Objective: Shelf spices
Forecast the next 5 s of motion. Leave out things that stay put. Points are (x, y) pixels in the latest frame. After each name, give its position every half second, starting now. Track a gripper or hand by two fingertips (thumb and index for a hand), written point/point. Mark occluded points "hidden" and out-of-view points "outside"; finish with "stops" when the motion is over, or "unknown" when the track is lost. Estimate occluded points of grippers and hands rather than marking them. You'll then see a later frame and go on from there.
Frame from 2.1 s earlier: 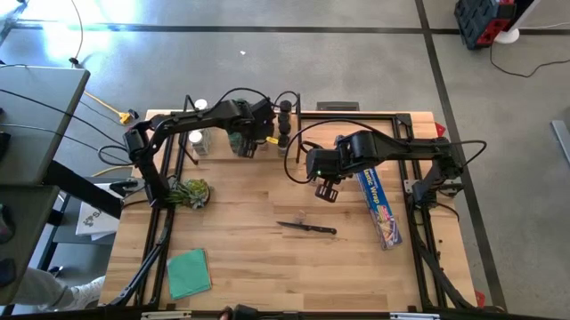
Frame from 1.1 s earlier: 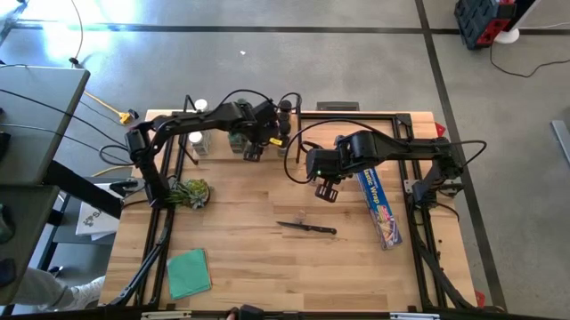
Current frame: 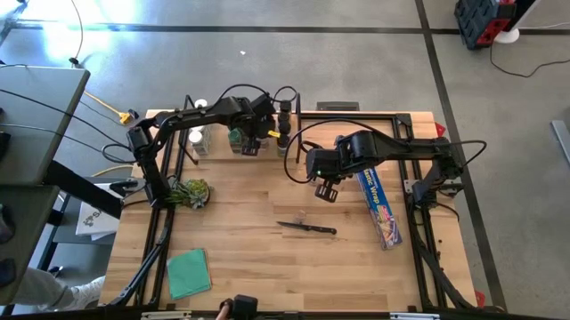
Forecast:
robot's left gripper: (261, 129)/(259, 143) (259, 123)/(257, 137) (266, 123)/(264, 137) (265, 122)/(264, 137) (266, 117)/(264, 132) stops

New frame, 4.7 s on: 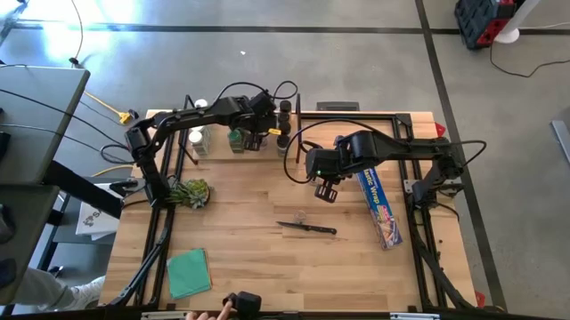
human hand: (233, 318)/(230, 302) (225, 318)/(221, 309) (228, 318)/(224, 309) (231, 318)/(227, 307) (233, 318)/(230, 305) outside outside outside outside outside outside
robot's left gripper: (264, 120)/(262, 135) (261, 117)/(259, 132) (259, 129)/(256, 143) (260, 128)/(257, 142) (262, 126)/(259, 140) (264, 125)/(261, 139) (264, 126)/(261, 140) (240, 131)/(241, 147) (219, 148)/(223, 158) (226, 145)/(227, 148) (232, 145)/(232, 146)

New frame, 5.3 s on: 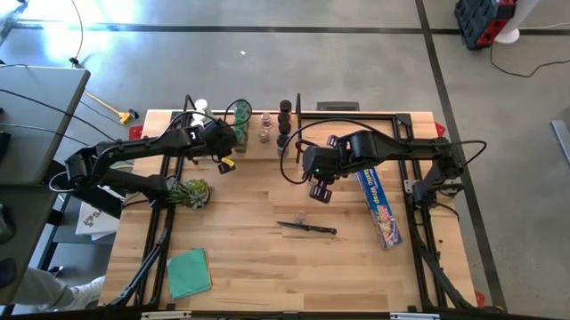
small pink spice jar: (314, 180) (314, 180) (314, 180) (314, 180) hidden hidden hidden hidden hidden hidden (275, 190)
robot's left gripper: (232, 145)/(232, 146) (234, 147)/(234, 148) (225, 140)/(226, 141) (231, 140)/(231, 141) (232, 140)/(232, 141) (225, 138)/(226, 139) (247, 170)/(246, 171) (246, 196)/(245, 197) (251, 185)/(248, 195) (252, 176)/(251, 189) (252, 176)/(252, 189)
robot's right gripper: (315, 173)/(315, 173) (315, 173)/(315, 173) (315, 173)/(315, 173) (315, 174)/(315, 174) (315, 174)/(315, 174) (316, 175)/(316, 175) (324, 196)/(327, 190) (309, 197)/(318, 187) (307, 180)/(318, 172) (306, 180)/(314, 175) (288, 181)/(294, 176)

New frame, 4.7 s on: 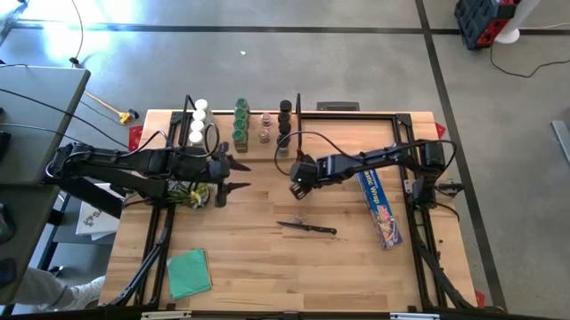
small pink spice jar: hidden (275, 190) (242, 188) (240, 187) (238, 186) (238, 186) hidden hidden hidden hidden hidden
robot's left gripper: (251, 171)/(251, 184) (246, 188)/(246, 200) (231, 177)/(232, 190) (227, 173)/(230, 185) (225, 173)/(231, 182) (233, 178)/(244, 184) (232, 179)/(244, 183) (235, 180)/(244, 182) (222, 178)/(228, 185) (215, 154)/(217, 163) (220, 145)/(221, 154)
robot's right gripper: (302, 182)/(309, 178) (277, 183)/(283, 176) (245, 191)/(249, 184) (234, 181)/(244, 166) (272, 191)/(280, 172) (277, 206)/(287, 187) (278, 209)/(288, 190) (277, 205)/(288, 186) (277, 210)/(288, 191) stops

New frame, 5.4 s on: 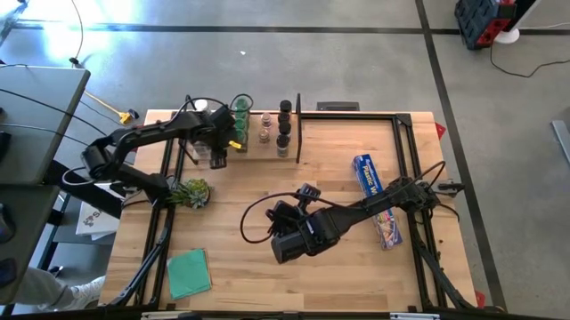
robot's left gripper: (224, 145)/(225, 153) (224, 142)/(225, 152) (224, 142)/(226, 152) (224, 137)/(225, 149) (214, 134)/(218, 147) (212, 153)/(212, 153) (216, 147)/(216, 147) (214, 138)/(214, 138) (219, 149)/(219, 149) (216, 136)/(216, 136) (222, 141)/(222, 141)

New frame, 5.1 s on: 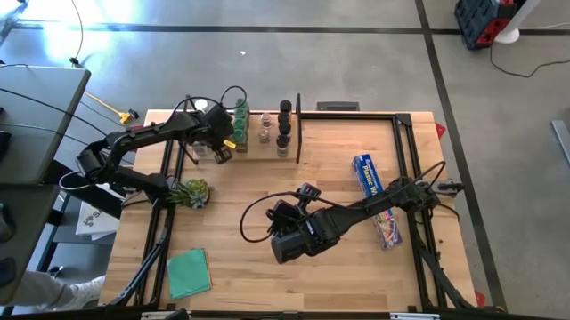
robot's left gripper: (223, 142)/(223, 142) (223, 132)/(223, 132) (225, 132)/(225, 132) (223, 125)/(223, 125) (218, 119)/(218, 119) (185, 132)/(185, 132) (193, 126)/(193, 126) stops

